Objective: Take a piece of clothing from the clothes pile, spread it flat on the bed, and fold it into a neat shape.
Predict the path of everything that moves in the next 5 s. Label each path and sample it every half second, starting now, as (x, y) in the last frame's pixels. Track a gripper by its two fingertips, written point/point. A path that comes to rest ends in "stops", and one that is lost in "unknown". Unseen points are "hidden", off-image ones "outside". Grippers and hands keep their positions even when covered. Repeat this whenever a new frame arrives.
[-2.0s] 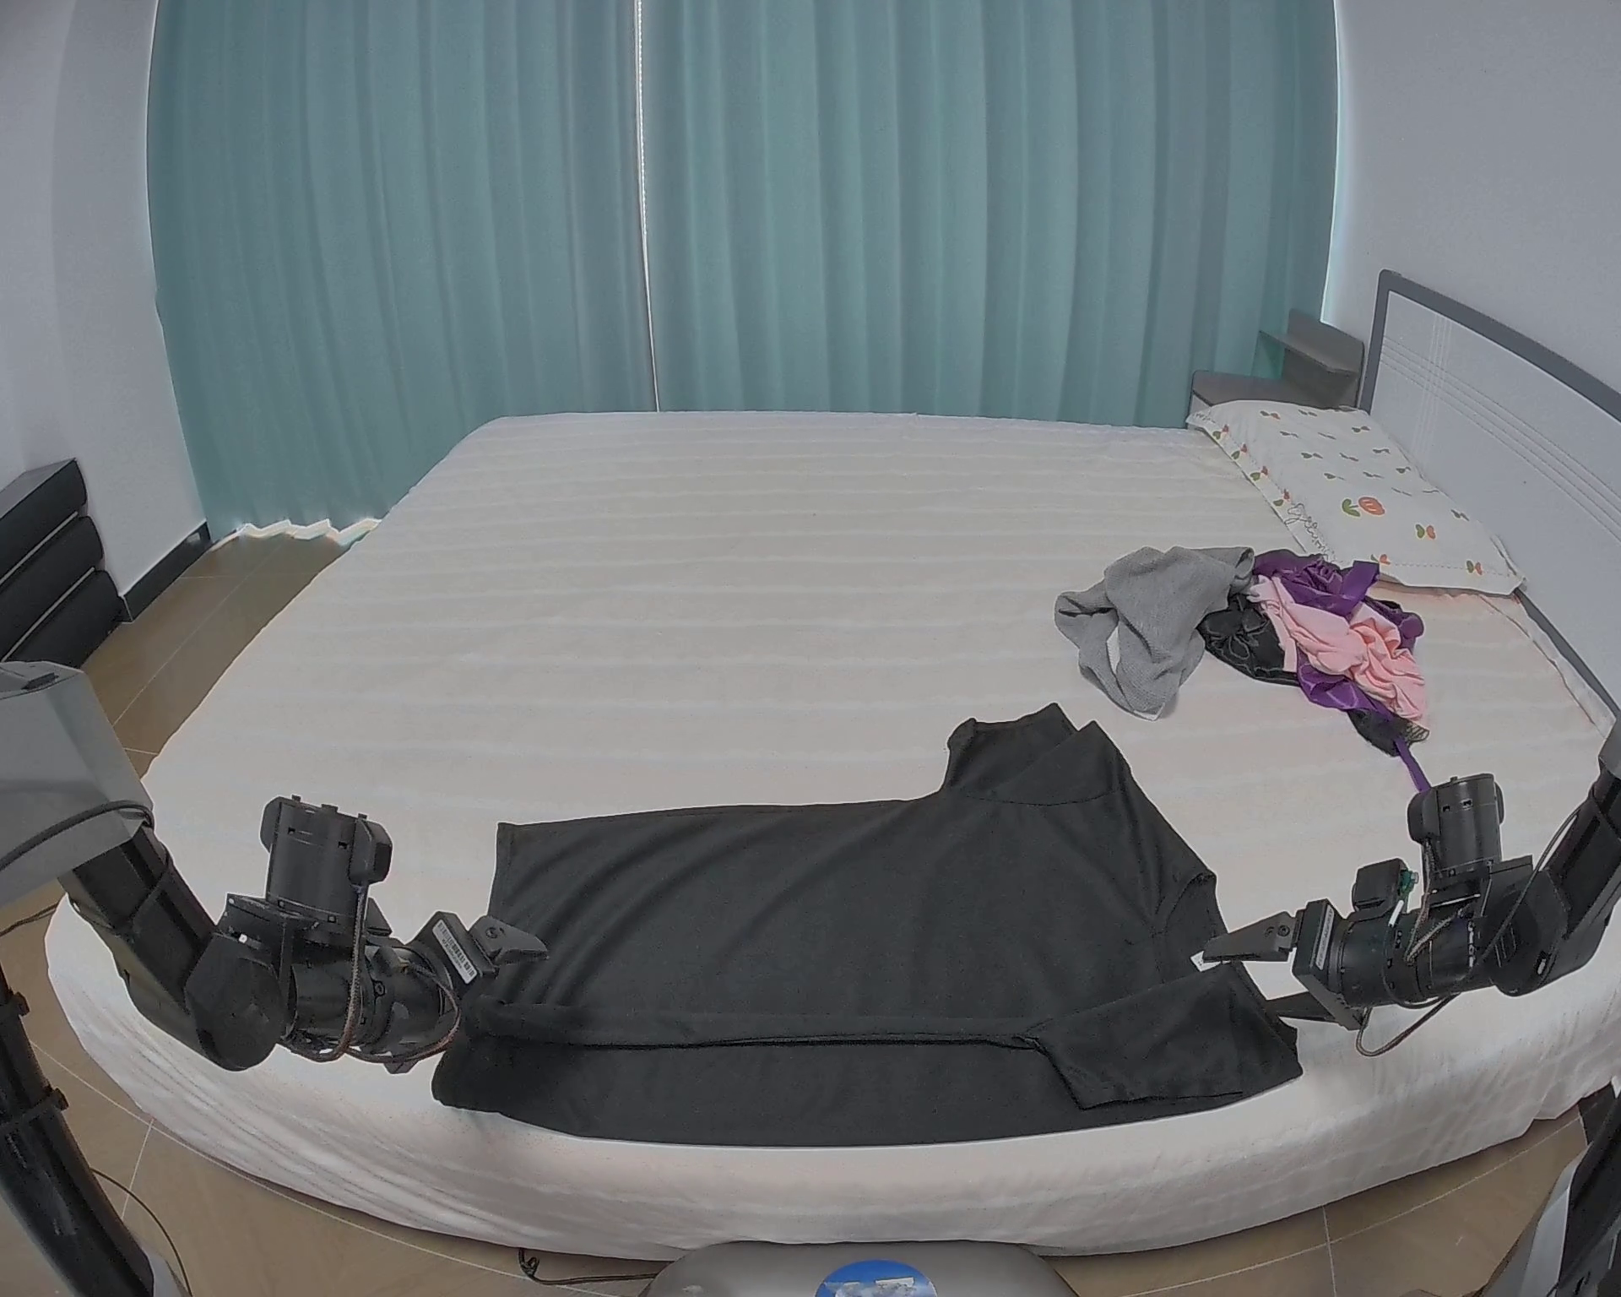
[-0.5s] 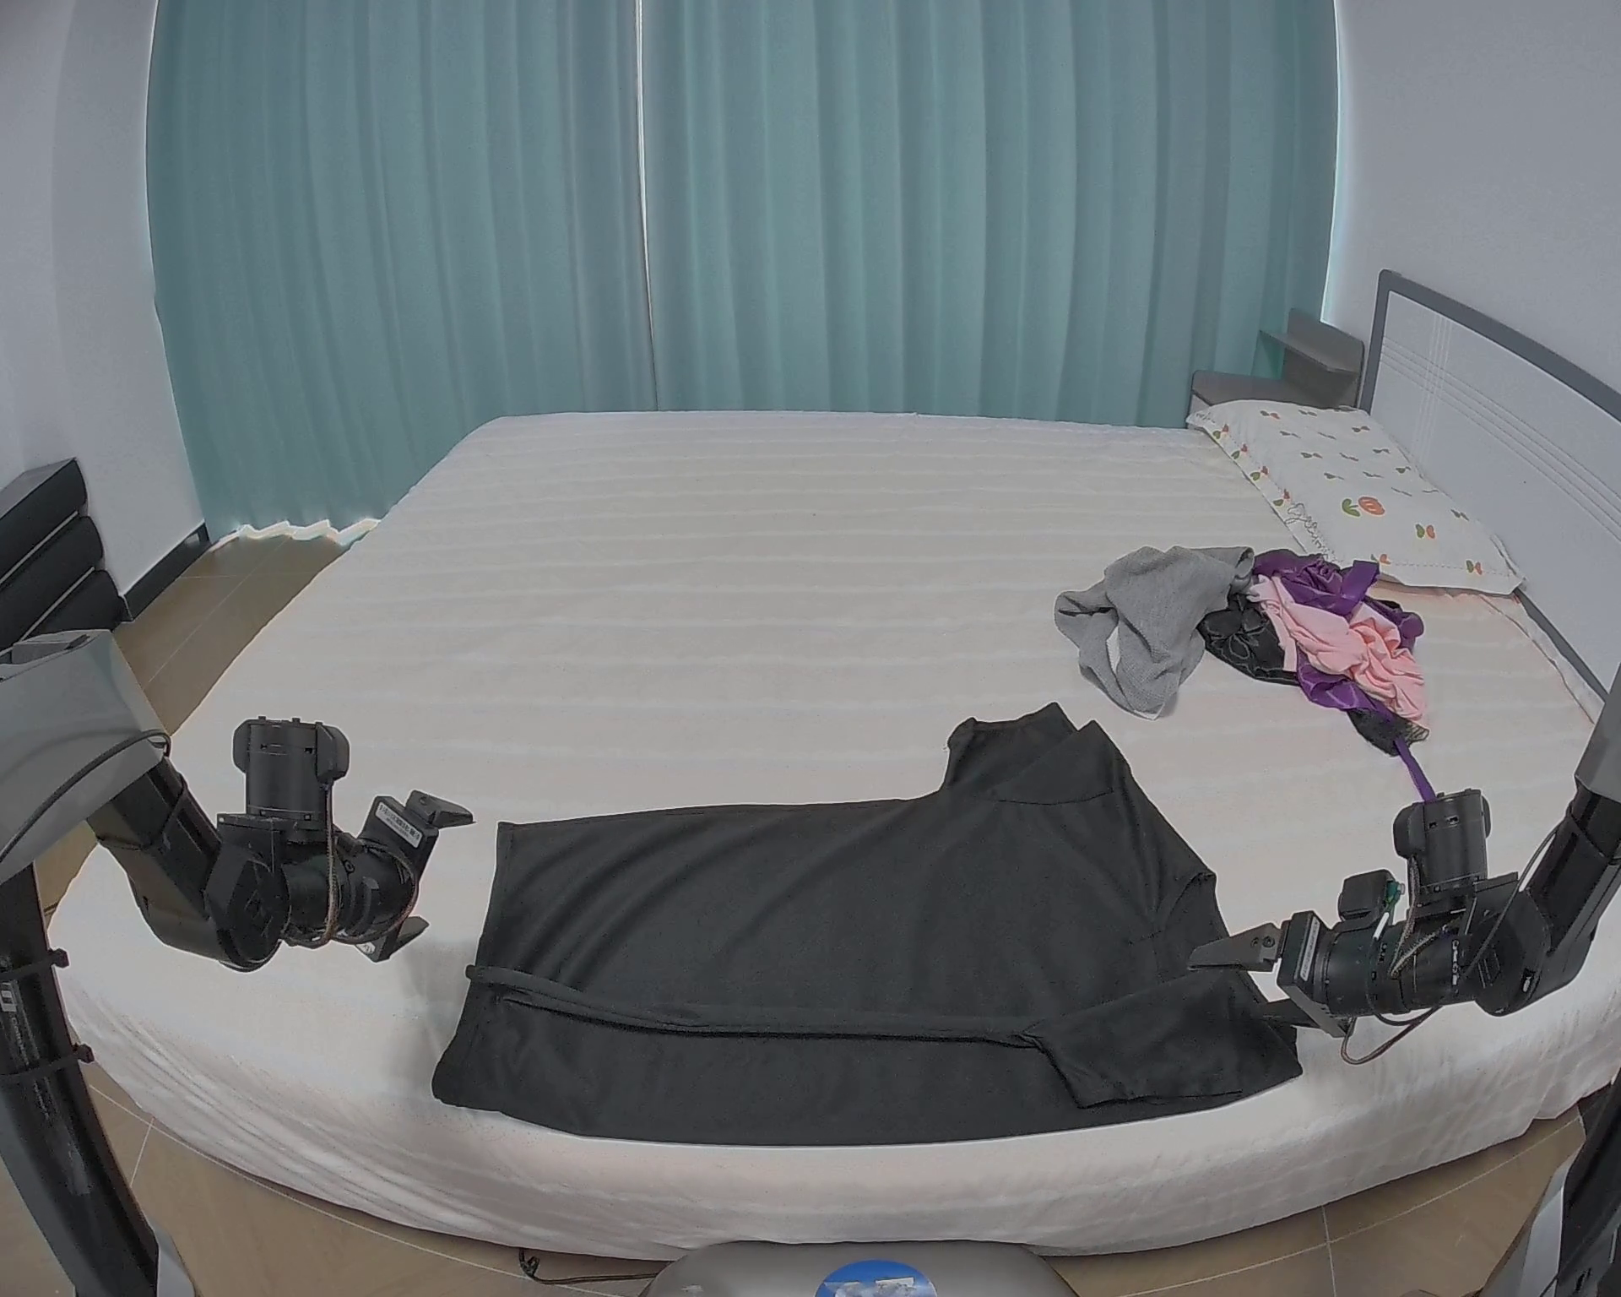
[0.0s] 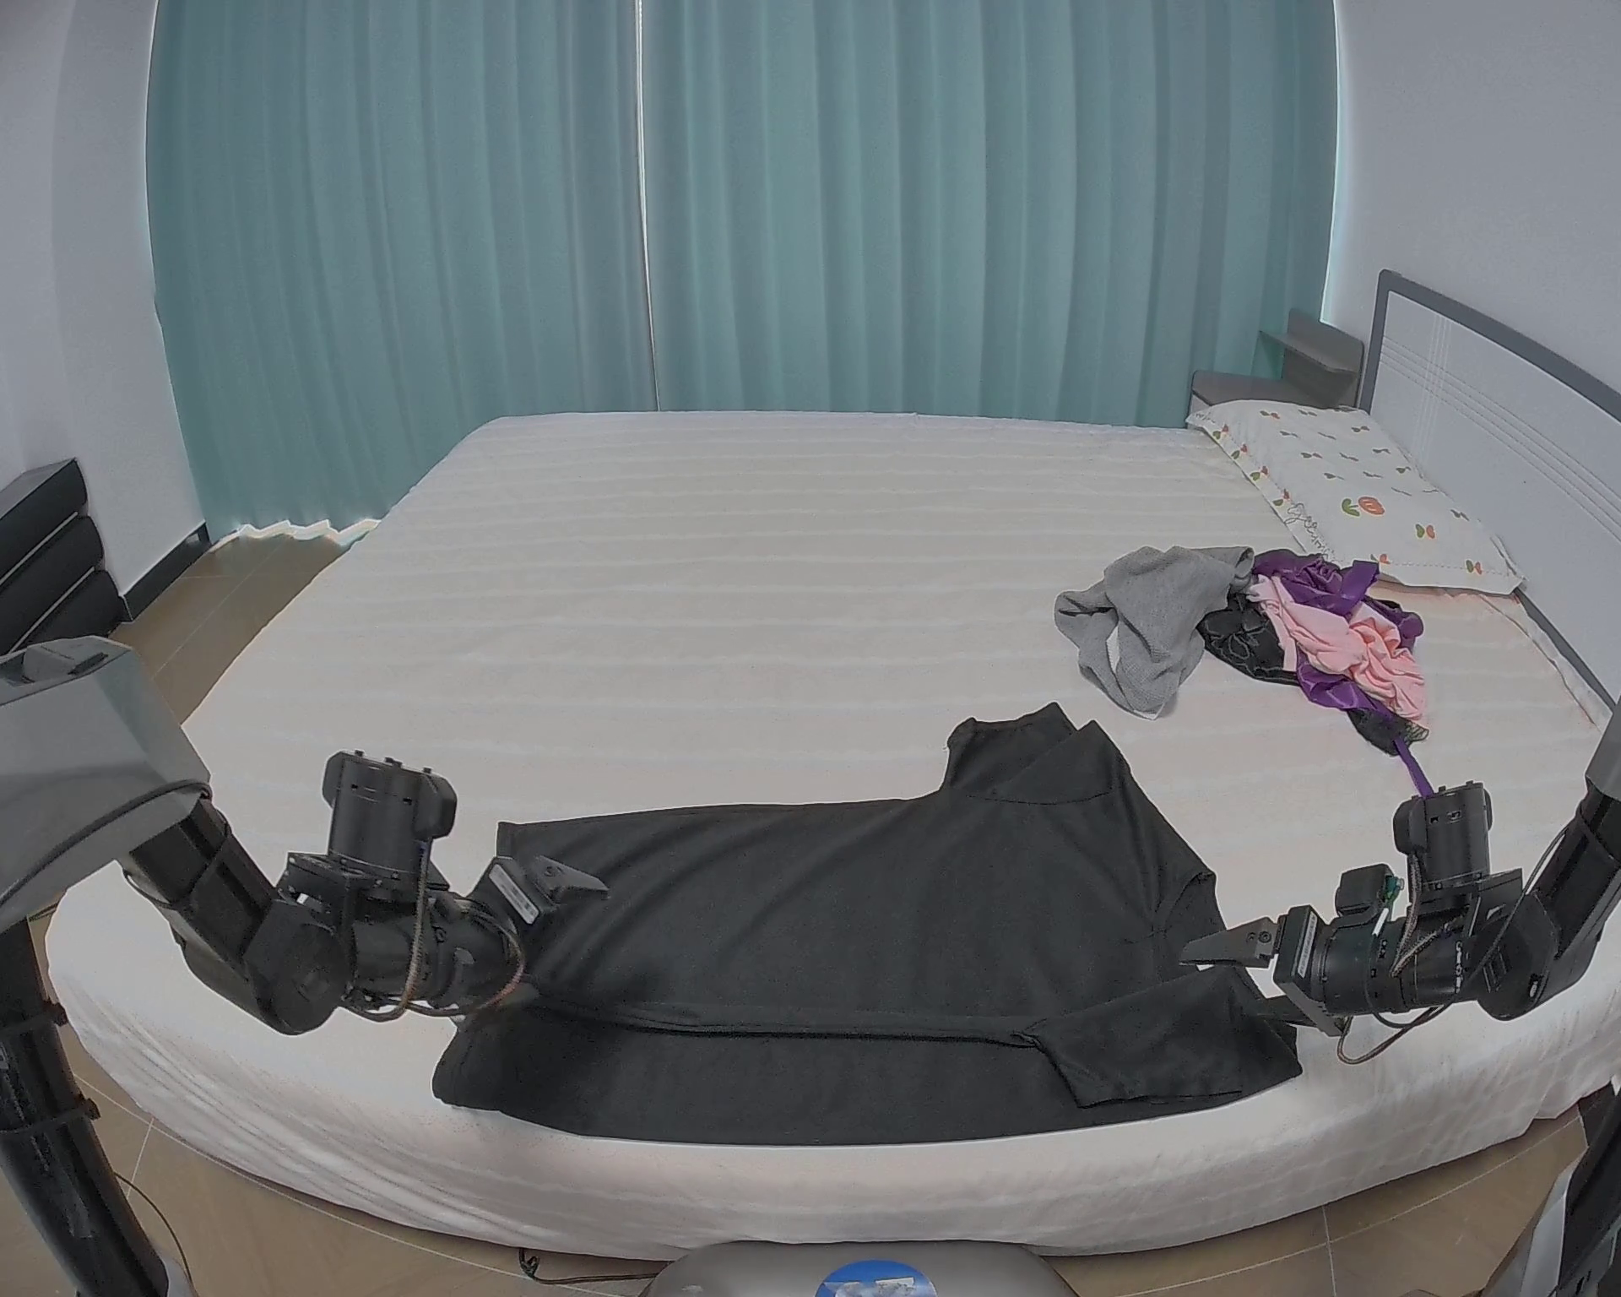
robot's left gripper: (528, 988)/(595, 893) (597, 1044)/(692, 967) (588, 993)/(681, 922) (512, 924)/(587, 841) (486, 926)/(562, 876) (475, 905)/(546, 889) (493, 950)/(565, 940) (495, 950)/(566, 939) (515, 958)/(546, 953) (506, 956)/(511, 955) (493, 951)/(499, 949)
robot's right gripper: (1187, 959)/(1247, 1011) (1188, 959)/(1249, 1010) (1188, 958)/(1249, 1010) (1187, 959)/(1248, 1010) (1185, 962)/(1246, 1013) (1175, 963)/(1235, 1010) (1164, 979)/(1225, 1024) (1163, 981)/(1224, 1026) (1164, 980)/(1224, 1025) (1171, 969)/(1230, 1015) (1174, 938)/(1235, 969)

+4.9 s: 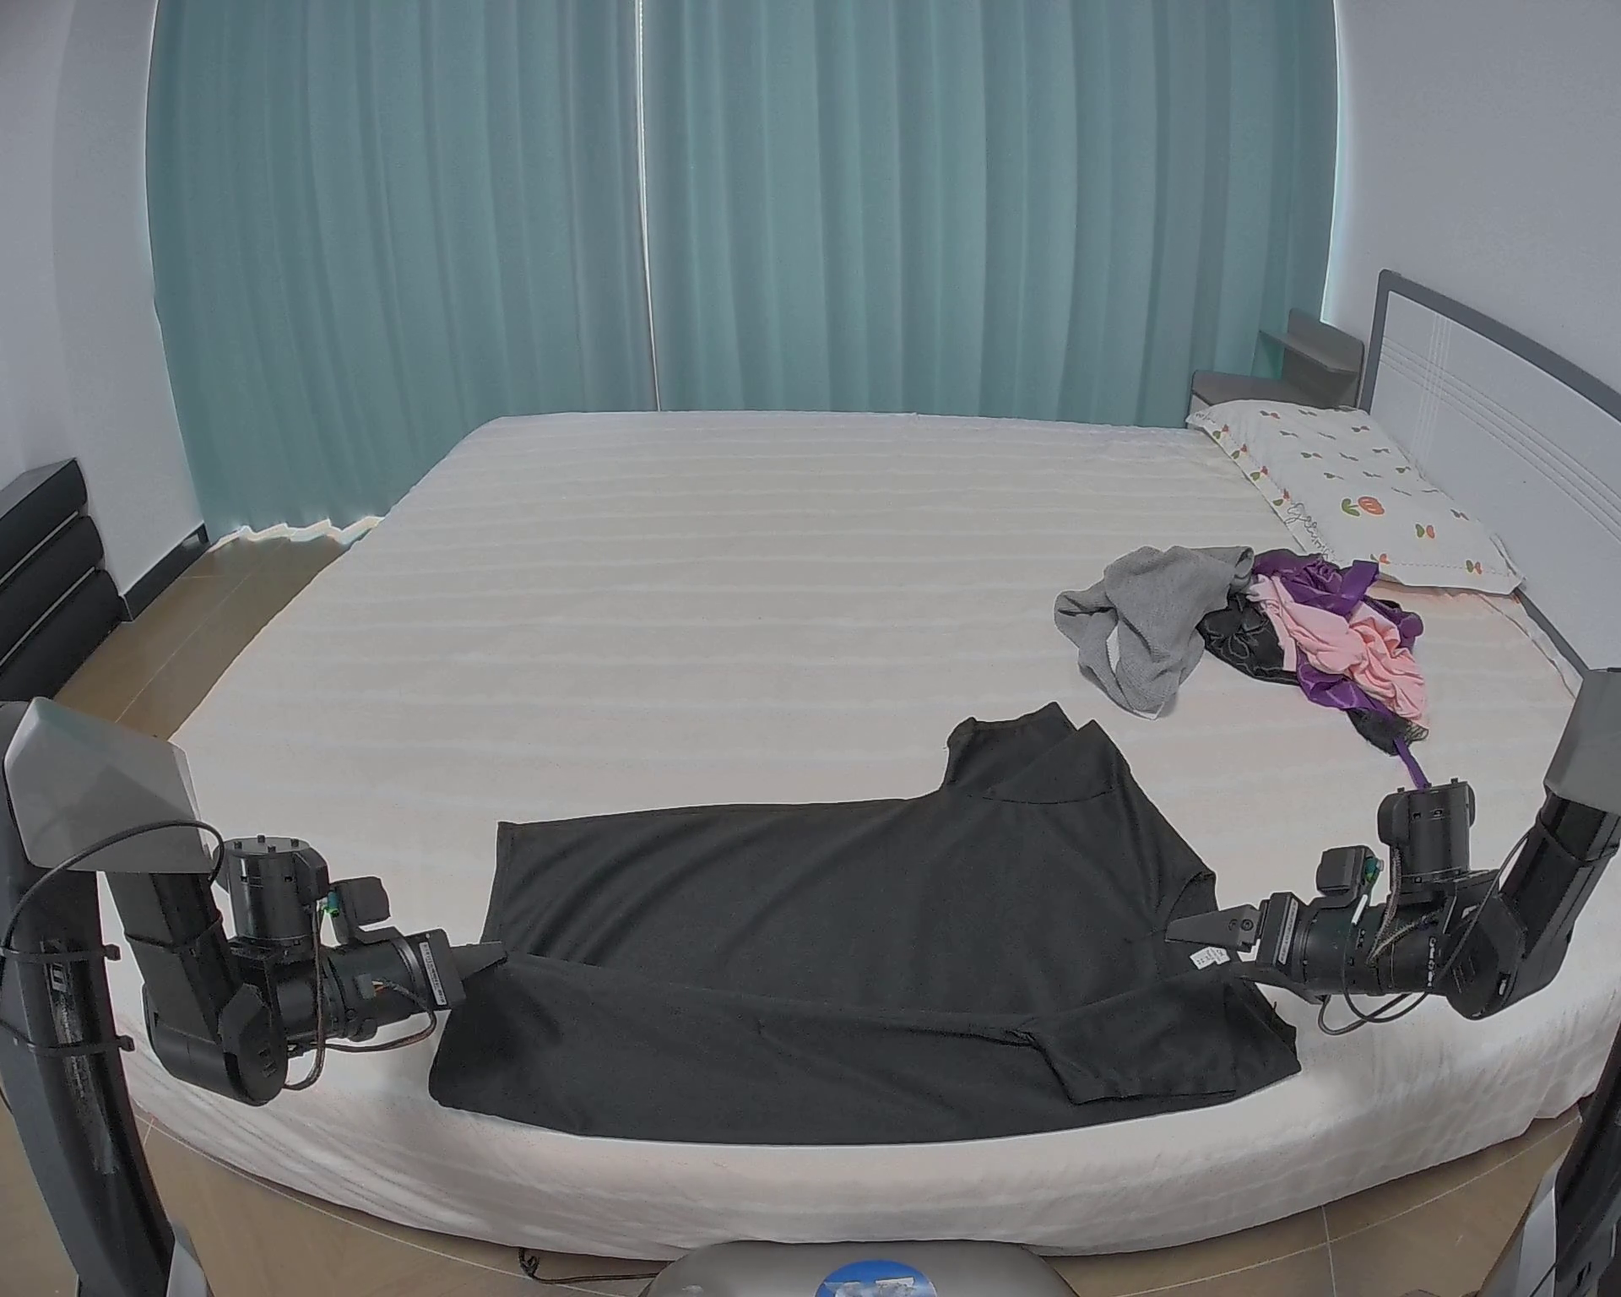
robot's left gripper: (493, 951)/(499, 950) (495, 953)/(501, 951) (501, 955)/(507, 954) (501, 955)/(507, 954) (501, 955)/(507, 954) (481, 953)/(487, 952) (456, 978)/(462, 976) (432, 1006)/(438, 1004) (432, 1006)/(438, 1004) (429, 1025)/(434, 1023) (428, 1064)/(434, 1061)
robot's right gripper: (1174, 935)/(1234, 972) (1165, 951)/(1223, 962) (1164, 967)/(1219, 975) (1164, 966)/(1220, 973) (1192, 977)/(1206, 978) (1225, 970)/(1227, 970) (1257, 959)/(1260, 959) (1291, 954)/(1293, 954) (1306, 948)/(1309, 949) (1308, 997)/(1311, 997) (1320, 1015)/(1322, 1015)

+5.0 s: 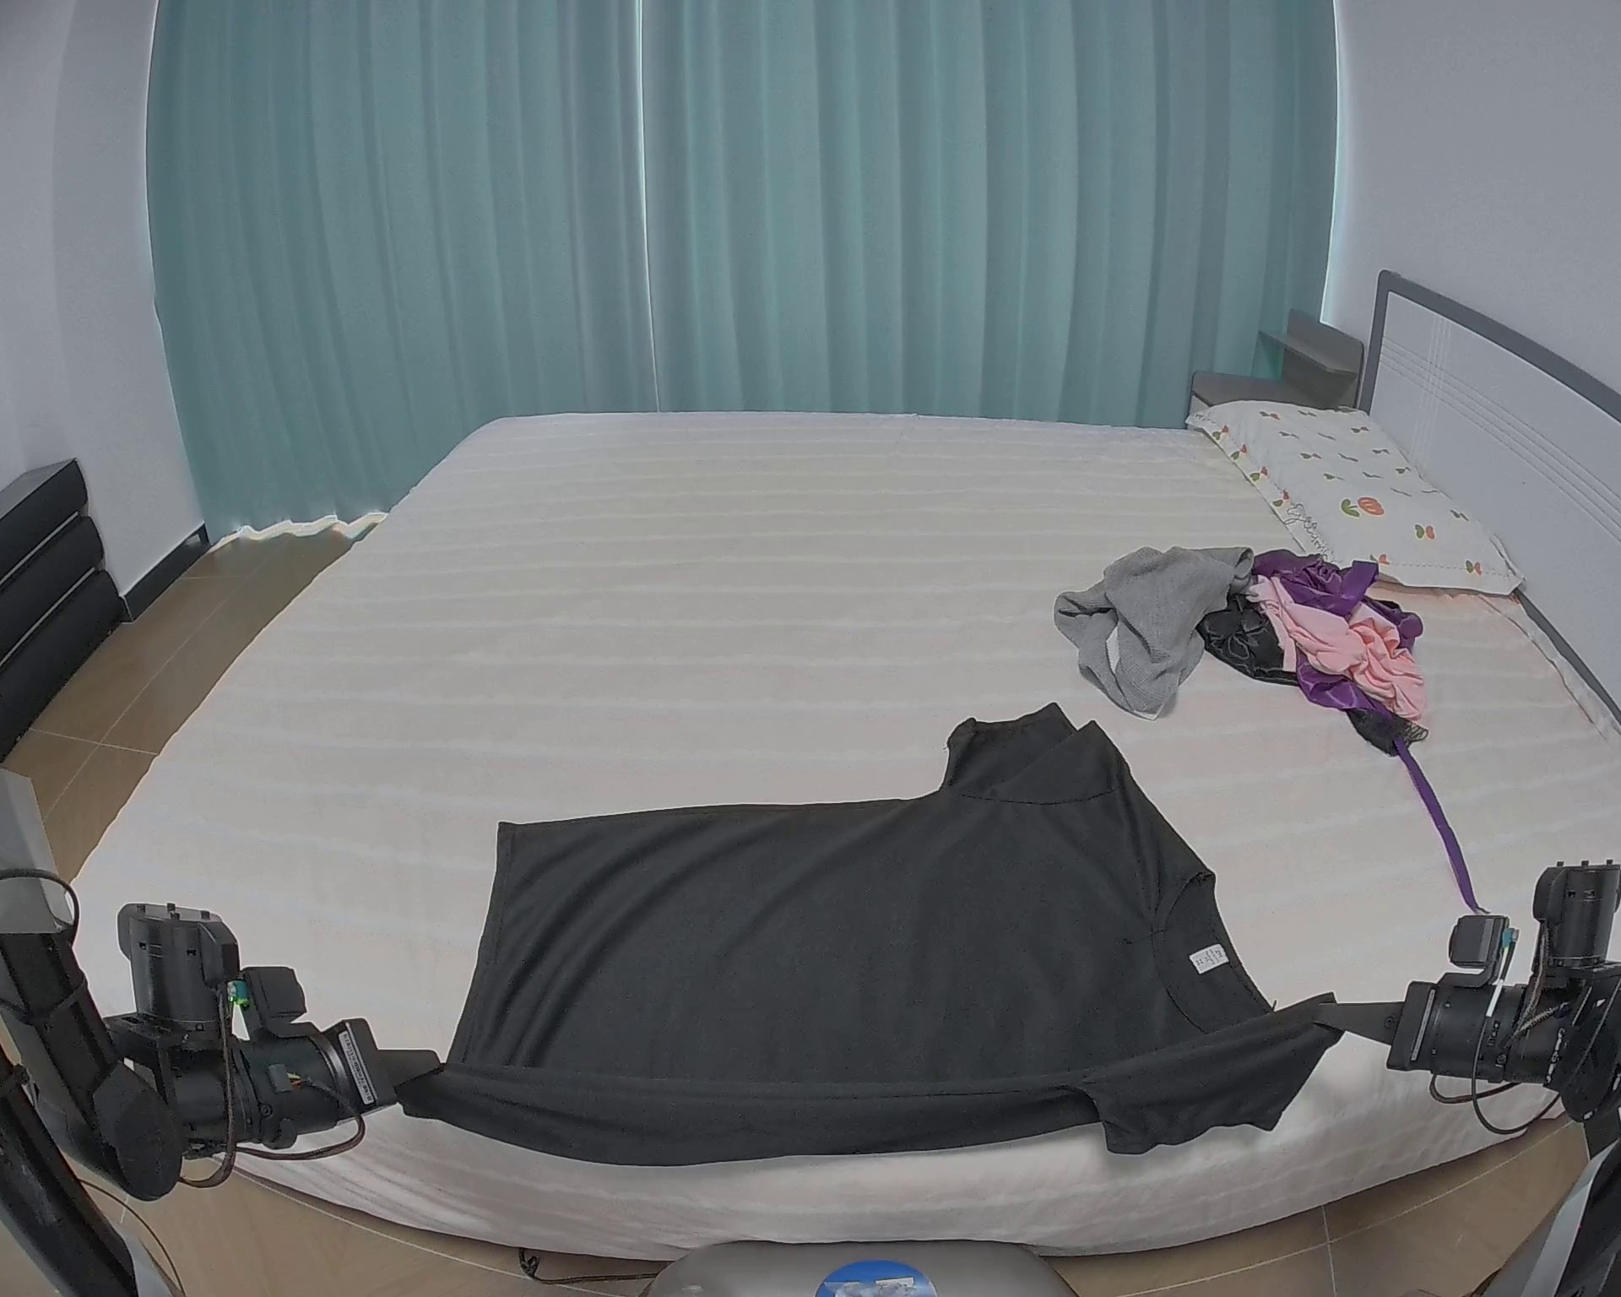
black T-shirt: (879, 965) (878, 960) (876, 957) (874, 955) (872, 955) (871, 955) (871, 975) (874, 993) (859, 996) stops
robot's left gripper: (428, 1064)/(434, 1061) (438, 1033)/(443, 1030) (456, 1002)/(462, 999) (475, 1002)/(480, 998) (478, 1008)/(485, 1004) (445, 1027)/(516, 974) (423, 987)/(476, 908) (423, 988)/(476, 908) (432, 976)/(487, 897) (453, 887)/(511, 810) (461, 836)/(524, 774)
robot's right gripper: (1320, 1015)/(1322, 1015) (1315, 987)/(1318, 987) (1267, 949)/(1271, 949) (1237, 940)/(1241, 941) (1221, 946)/(1228, 949) (1200, 920)/(1251, 957) (1209, 917)/(1252, 962) stops

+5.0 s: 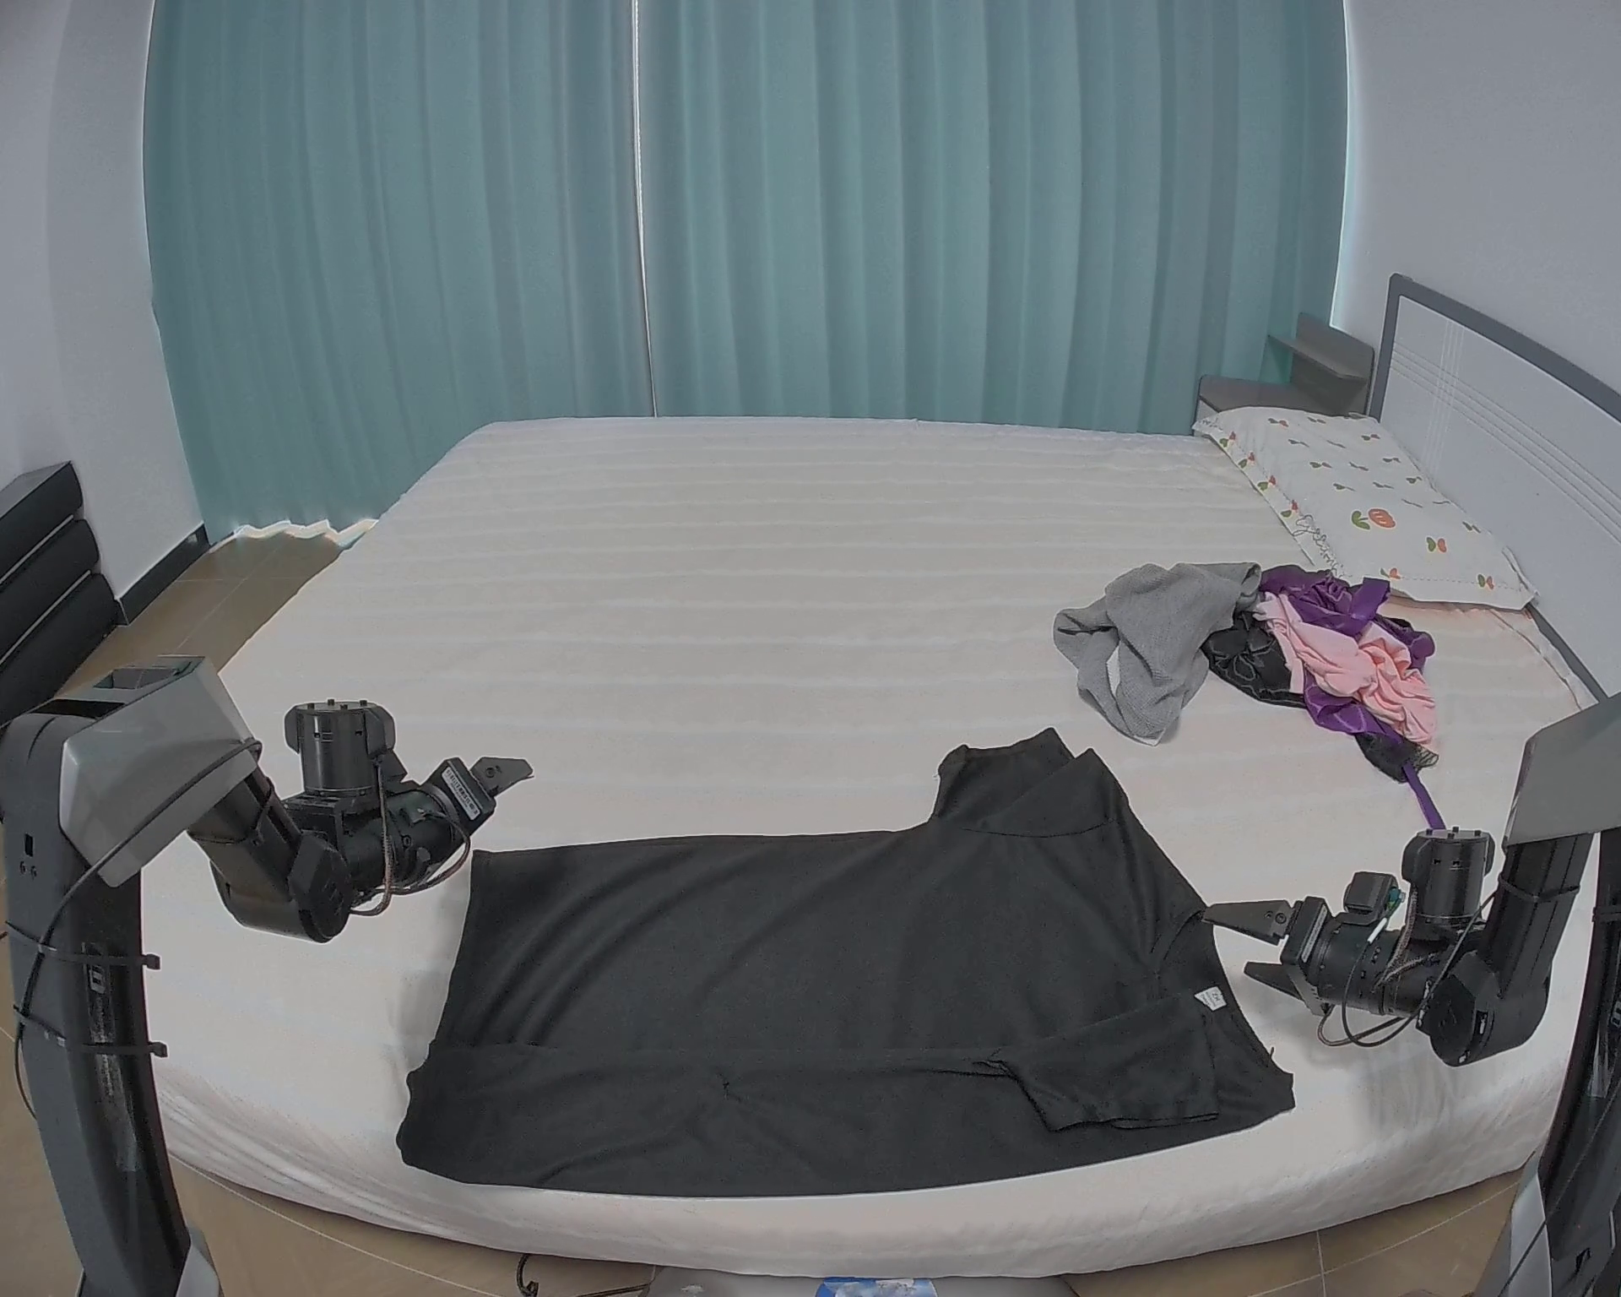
robot's left gripper: (461, 836)/(524, 774) (472, 854)/(535, 794) (496, 838)/(503, 831) (479, 840)/(484, 836) (460, 865)/(524, 806) (491, 848)/(495, 845) (472, 826)/(475, 822) stops
robot's right gripper: (1210, 917)/(1249, 970) (1203, 927)/(1243, 979) (1201, 929)/(1242, 981) (1202, 930)/(1242, 982) (1201, 930)/(1242, 982) (1201, 930)/(1242, 982) (1193, 886)/(1236, 931) (1124, 810)/(1177, 856) (1078, 775)/(1148, 801) (1075, 775)/(1139, 798) (1120, 794)/(1124, 796)

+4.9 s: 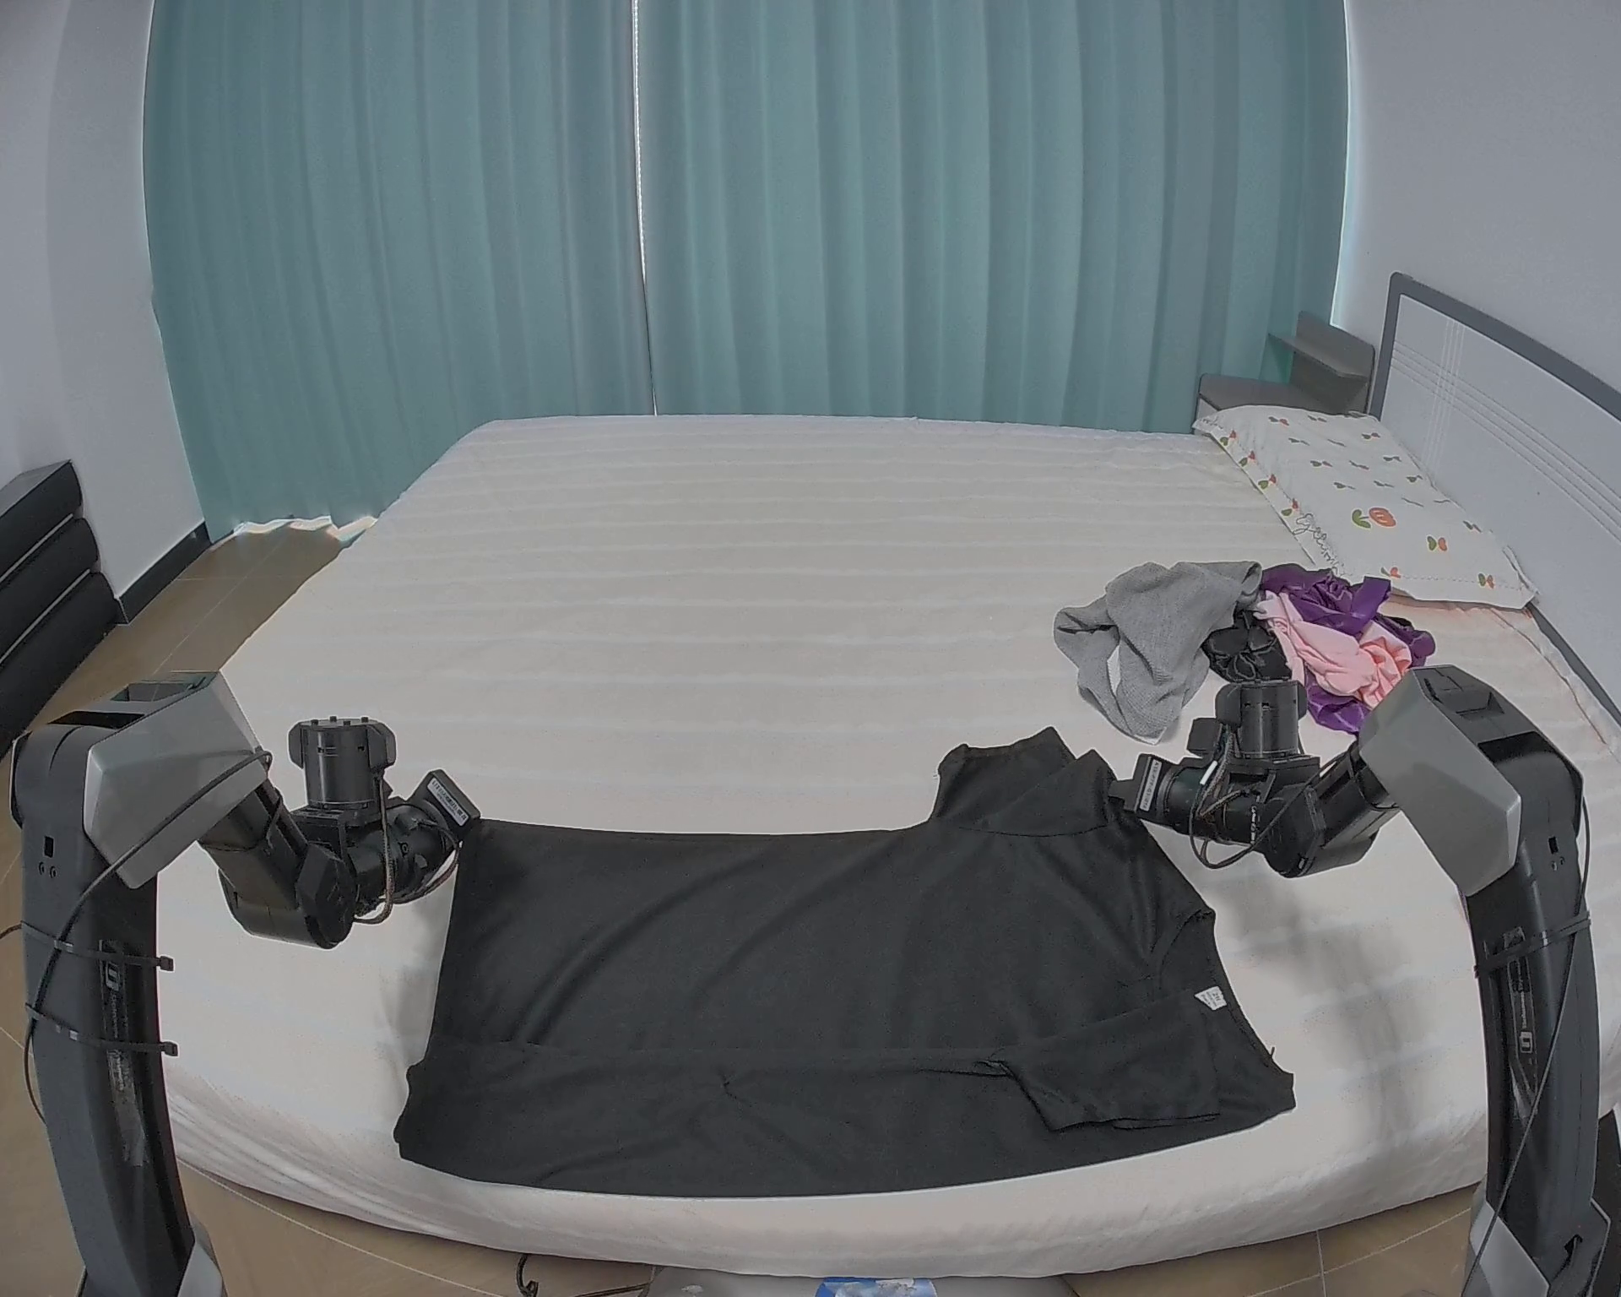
black T-shirt: (848, 991) (843, 983) (841, 975) (841, 972) (841, 969) (841, 965) (841, 989) (844, 1014) (849, 1028) stops
robot's left gripper: (468, 821)/(471, 817) (461, 799)/(464, 795) (450, 786)/(453, 781) (449, 779)/(452, 775) (450, 761)/(453, 756) (452, 784)/(455, 780) (445, 814)/(448, 810) (435, 862)/(438, 858) (440, 923)/(443, 919) (434, 941)/(438, 938) (426, 948)/(430, 945)
robot's right gripper: (1117, 794)/(1121, 796) (1139, 762)/(1142, 764) (1156, 747)/(1159, 749) (1163, 735)/(1166, 737) (1166, 724)/(1170, 726) (1172, 751)/(1176, 753) (1189, 813)/(1192, 816) (1206, 861)/(1209, 863) (1209, 941)/(1213, 943) (1222, 940)/(1226, 941) (1228, 958)/(1231, 959)

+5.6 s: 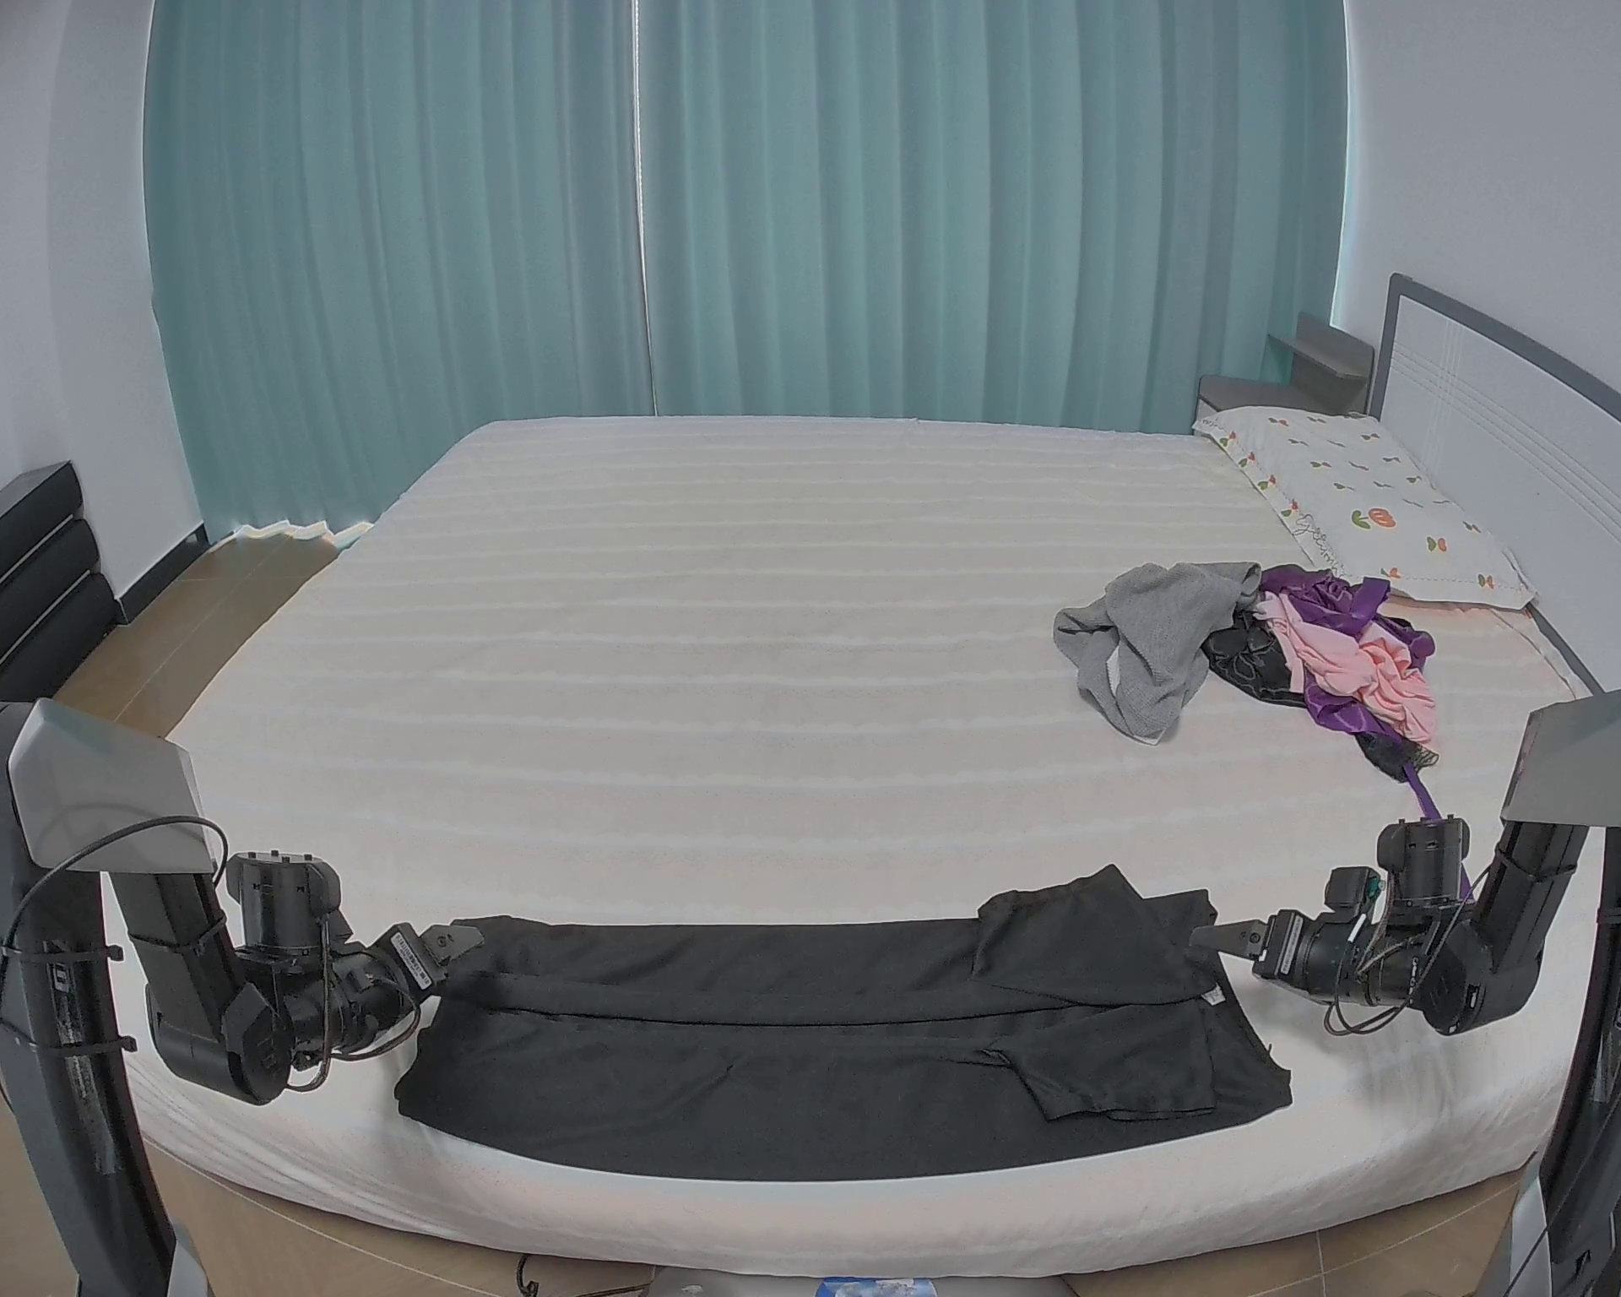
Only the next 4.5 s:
robot's left gripper: (406, 998)/(476, 940) (405, 949)/(470, 882) (434, 934)/(502, 873) (443, 917)/(447, 913) (442, 904)/(446, 899) (440, 928)/(507, 871) (472, 910)/(476, 907) (454, 908)/(457, 904) (438, 904)/(441, 901) (438, 908)/(441, 905)
robot's right gripper: (1196, 942)/(1257, 971) (1192, 862)/(1244, 912) (1182, 865)/(1229, 922) (1177, 878)/(1226, 934) (1176, 880)/(1225, 936) (1174, 881)/(1223, 937) (1173, 881)/(1222, 936) (1174, 881)/(1224, 935) (1173, 871)/(1225, 926) (1171, 880)/(1210, 918)

